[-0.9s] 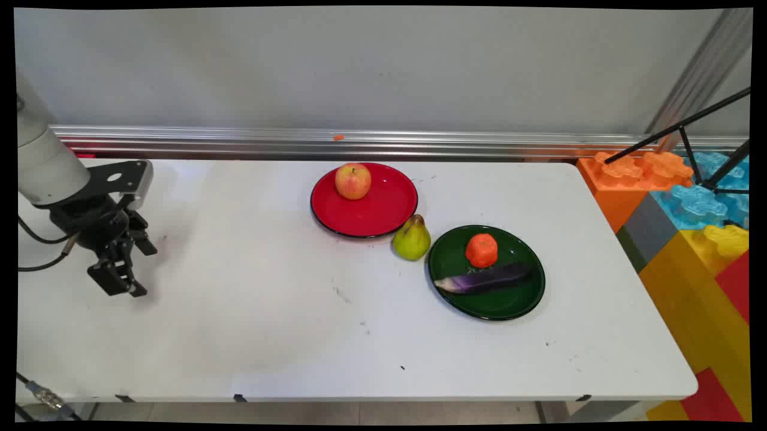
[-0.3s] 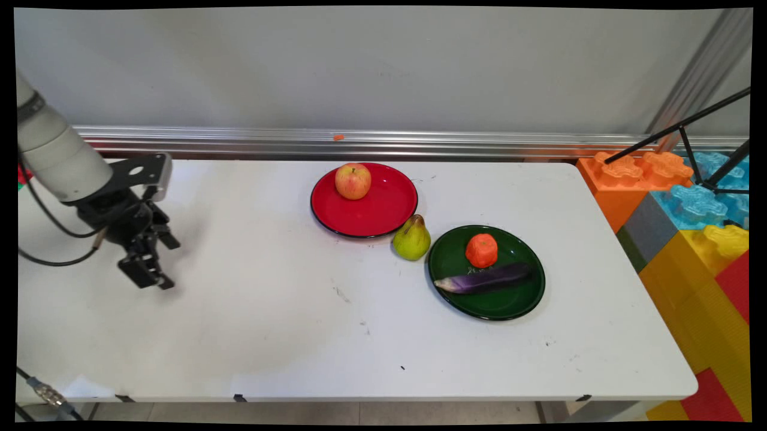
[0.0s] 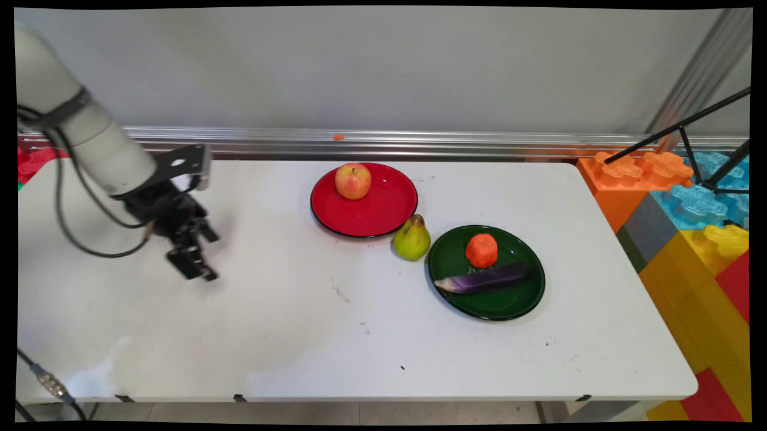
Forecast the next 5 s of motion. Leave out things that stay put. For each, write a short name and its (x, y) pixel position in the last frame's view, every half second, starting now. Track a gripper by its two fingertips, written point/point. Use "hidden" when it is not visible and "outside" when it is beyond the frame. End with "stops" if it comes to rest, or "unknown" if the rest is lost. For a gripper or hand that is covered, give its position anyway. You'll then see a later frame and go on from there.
black robot gripper: (213, 277)/(216, 238) (283, 259)/(278, 222) (366, 229)/(354, 194) (399, 228)/(387, 195) (432, 228)/(421, 196) (463, 228)/(452, 198) (474, 237)/(461, 207) (484, 246)/(470, 216) (491, 252)/(477, 223) (493, 255)/(480, 228) (495, 254)/(484, 233)

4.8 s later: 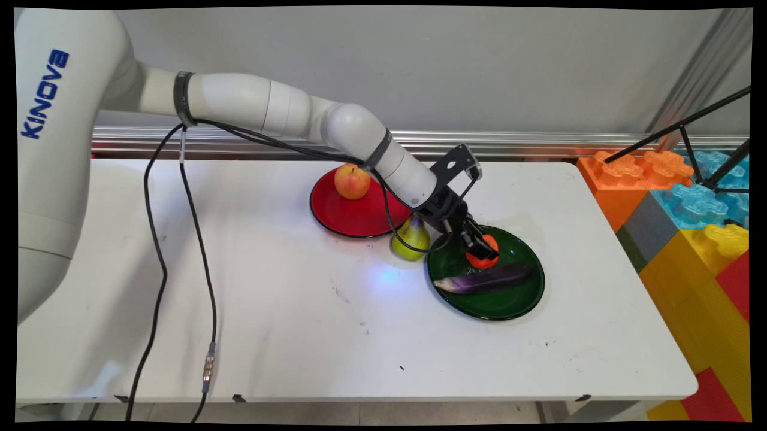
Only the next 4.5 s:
orange fruit: (482, 251) (485, 249) (485, 244) (485, 238) (478, 236) (425, 253) (372, 269) (351, 271) (345, 275) (343, 276)
black robot gripper: (494, 256)/(482, 233) (496, 252)/(486, 232) (497, 246)/(487, 225) (498, 240)/(487, 218) (491, 237)/(480, 214) (436, 257)/(431, 232) (380, 277)/(381, 250) (358, 278)/(361, 253) (351, 281)/(353, 257) (348, 283)/(351, 259)

